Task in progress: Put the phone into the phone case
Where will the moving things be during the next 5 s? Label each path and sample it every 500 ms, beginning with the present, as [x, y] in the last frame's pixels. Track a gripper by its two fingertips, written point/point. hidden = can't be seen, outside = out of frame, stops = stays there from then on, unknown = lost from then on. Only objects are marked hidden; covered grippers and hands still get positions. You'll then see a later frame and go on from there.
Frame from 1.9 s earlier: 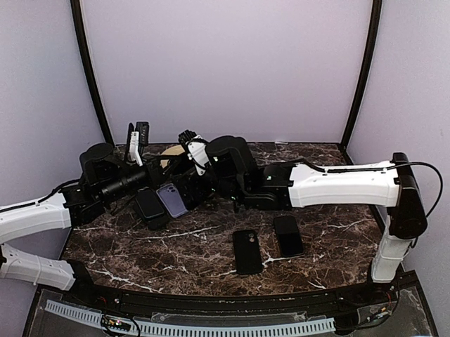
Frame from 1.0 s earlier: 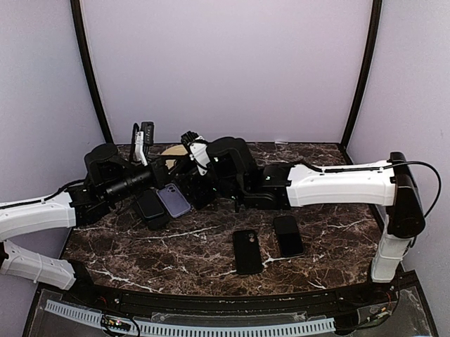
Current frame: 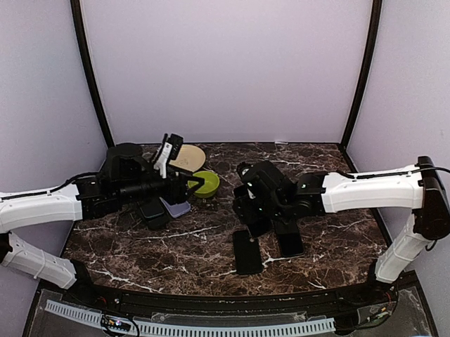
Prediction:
black phone with purple edge: [252, 211] [279, 213] [280, 218] [263, 238] [257, 246] stops
black phone case: [247, 251] [247, 251] [256, 250] [256, 250] [256, 250] [257, 250] stops
left gripper: [204, 180]/[198, 188] [223, 265]/[205, 269] [240, 257]/[222, 262] [218, 210]/[206, 221] [212, 209]/[202, 223] [212, 209]/[202, 223] [211, 209]/[201, 223] [210, 209]/[200, 223] [209, 209]/[200, 224] stops
right gripper: [239, 214]/[262, 206] [265, 214]/[289, 209] [266, 219]/[292, 214] [250, 241]/[274, 233] [243, 249]/[268, 242] [243, 249]/[268, 242] [242, 249]/[269, 242] [244, 251]/[271, 243] [242, 257]/[264, 247] [243, 259]/[264, 250] [255, 263]/[271, 256]

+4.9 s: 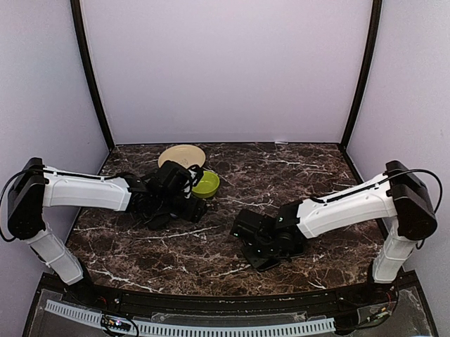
black phone with purple edge: [259, 248] [260, 248] [257, 242] [248, 224] [239, 206] [235, 197] [232, 203] [229, 222] [234, 225] [237, 227] [236, 229]
black phone case: [259, 249] [260, 249] [257, 243] [248, 225] [239, 207] [235, 197] [232, 204] [229, 223] [234, 225] [237, 227] [236, 229]
left gripper: [207, 208]/[197, 222] [206, 208]/[195, 223] [209, 207]/[199, 220] [217, 203]/[209, 214] [226, 199]/[220, 208] [230, 195]/[225, 203] [229, 199]/[224, 207] [226, 215]/[222, 221] [226, 216]/[222, 222] [229, 218]/[223, 223] [229, 220]/[223, 225]
right gripper: [255, 265]/[271, 257] [257, 254]/[269, 249] [247, 256]/[260, 249] [241, 243]/[254, 234] [234, 229]/[248, 220] [231, 223]/[245, 213] [233, 224]/[245, 209] [238, 220]/[243, 198] [239, 214]/[244, 203] [240, 213]/[243, 198] [231, 214]/[236, 203]

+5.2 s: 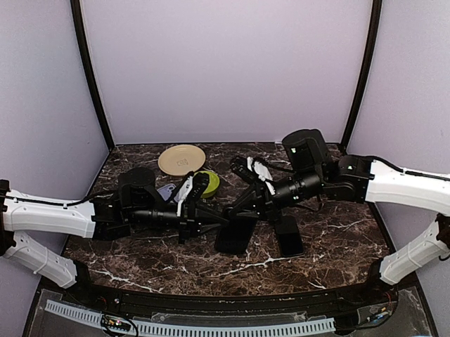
black phone with purple edge: [236, 230] [235, 224] [234, 208] [259, 204] [254, 220] stops
black phone case: [236, 230] [235, 225] [234, 209] [259, 204] [254, 221] stops
lavender phone case: [173, 200] [173, 200] hidden [173, 200] hidden [173, 200] [173, 200] [173, 200] [178, 199] [188, 199] [201, 203]
left gripper: [229, 221]/[223, 225] [228, 215]/[222, 220] [223, 198]/[219, 205] [211, 193]/[204, 206] [193, 195]/[188, 209] [167, 181]/[164, 194] [148, 179]/[144, 187] [163, 184]/[156, 189] [175, 183]/[164, 190] [185, 182]/[173, 192] [195, 186]/[186, 195]
right gripper: [228, 214]/[233, 206] [232, 217]/[236, 198] [237, 207]/[243, 212] [259, 200]/[265, 203] [254, 212]/[263, 213] [261, 203]/[273, 204] [260, 196]/[272, 197] [257, 199]/[268, 201] [247, 189]/[259, 195] [233, 183]/[245, 192] [217, 194]/[225, 199]

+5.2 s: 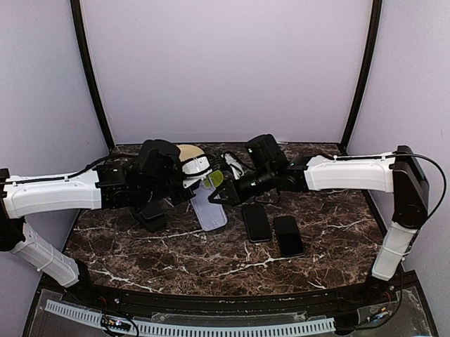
lavender phone case: [207, 204] [222, 211] [227, 214] [227, 229] [227, 241] stops
black phone with teal edge: [147, 205] [147, 205] [147, 205] [147, 205] [150, 206] [164, 212] [180, 221] [180, 222] [181, 222] [188, 218] [205, 192]
small black phone: [148, 211] [148, 211] [148, 211] [148, 211] [150, 211] [164, 217] [181, 227] [182, 227] [182, 226] stops
plain black phone: [148, 216] [148, 216] [148, 216] [148, 216] [150, 216] [164, 224] [183, 234] stops
left gripper: [200, 187]/[193, 196] [141, 181]/[136, 191] [139, 188]/[129, 202] [141, 192]/[130, 207] [143, 194]/[133, 209] [157, 202]/[149, 216] [169, 208]/[161, 218] [169, 203]/[159, 211] [169, 203]/[159, 211] [176, 195]/[167, 203] [190, 177]/[183, 186]
right gripper: [210, 199]/[215, 202] [225, 208]/[231, 211] [230, 210]/[236, 214] [230, 225]/[238, 227] [219, 224]/[229, 228] [194, 204]/[205, 213] [179, 213]/[194, 218] [175, 225]/[194, 218] [176, 228]/[195, 219] [189, 228]/[205, 216] [206, 209]/[222, 199]

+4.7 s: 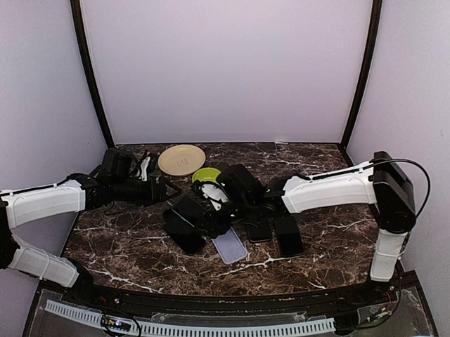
lavender phone case: [226, 242] [226, 242] [226, 242] [226, 242] [226, 242] [226, 242] [230, 244] [237, 249] stops
black phone with teal edge: [193, 214] [213, 178] [216, 177] [215, 186] [222, 205] [239, 228] [253, 226] [246, 234] [239, 243] [237, 247] [239, 247]
left gripper: [181, 190]/[173, 197] [197, 170]/[189, 179] [209, 171]/[201, 177] [210, 176]/[202, 183] [209, 180]/[198, 190] [206, 211]/[193, 219] [216, 230]/[204, 235] [217, 234]/[205, 238] [205, 221]/[193, 226] [200, 216]/[188, 221] [200, 215]/[188, 221]
right gripper: [197, 226]/[210, 214] [211, 199]/[229, 189] [213, 198]/[232, 188] [203, 195]/[225, 185] [208, 209]/[229, 199] [225, 231]/[249, 222] [239, 228]/[263, 220] [232, 237]/[256, 228] [225, 246]/[249, 237] [223, 250]/[247, 240] [224, 250]/[249, 241]

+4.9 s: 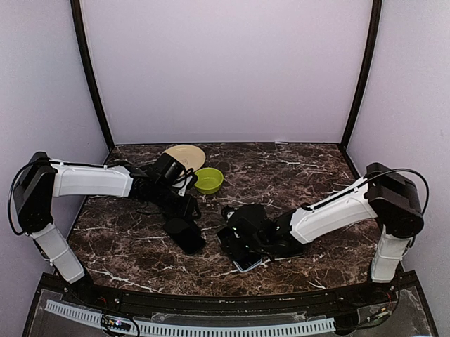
left gripper: [200, 216]/[188, 221] [200, 215]/[188, 221] [209, 225]/[194, 231] [213, 246]/[197, 250] [218, 244]/[202, 250] [223, 240]/[207, 247] [217, 234]/[202, 240] [211, 230]/[197, 235] stops
right gripper: [224, 250]/[249, 241] [222, 252]/[252, 241] [245, 240]/[261, 237] [261, 249]/[273, 246] [261, 247]/[272, 244] [259, 244]/[269, 242] [252, 251]/[264, 249] [247, 256]/[260, 252] [243, 260]/[256, 254] [237, 264]/[251, 259] [236, 266]/[250, 260]

